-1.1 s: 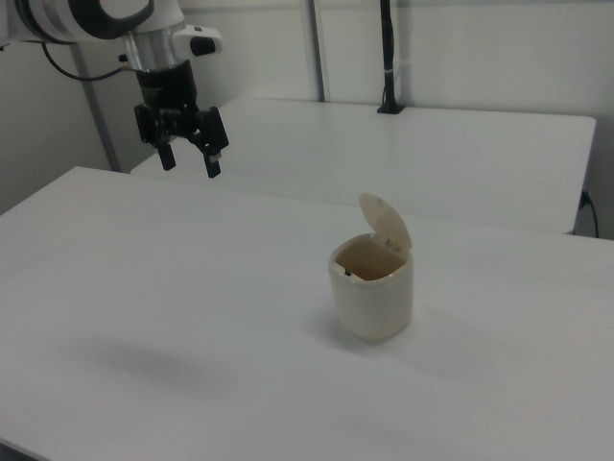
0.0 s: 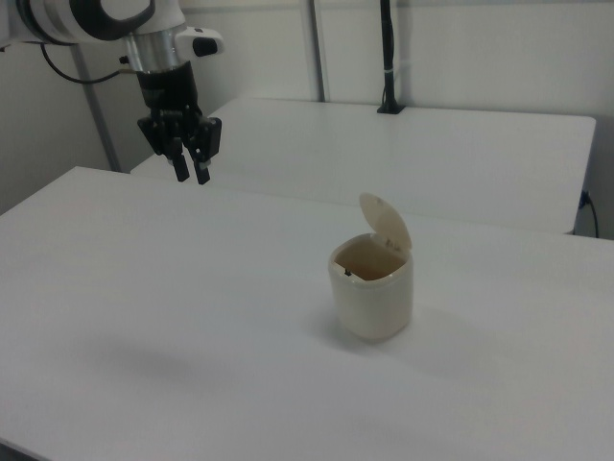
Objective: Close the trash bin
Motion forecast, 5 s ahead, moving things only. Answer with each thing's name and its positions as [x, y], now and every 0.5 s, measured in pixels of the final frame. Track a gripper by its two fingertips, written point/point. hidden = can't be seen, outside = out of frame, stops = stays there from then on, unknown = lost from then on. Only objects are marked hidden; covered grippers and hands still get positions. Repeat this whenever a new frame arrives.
cream trash bin lid: [386, 222] [386, 222] [386, 222] [385, 223] [383, 225] [380, 228] [378, 233] [375, 242] [372, 251] [370, 257] [370, 257]
gripper: [205, 182]/[186, 180] [199, 183]/[199, 183] [264, 174]/[263, 174] [357, 171]/[356, 171] [404, 170]/[404, 170] [402, 198]/[401, 198] [377, 237]/[377, 237] [354, 267]/[354, 267] [353, 264]/[353, 263] [284, 210]/[281, 209] [219, 180]/[204, 178]

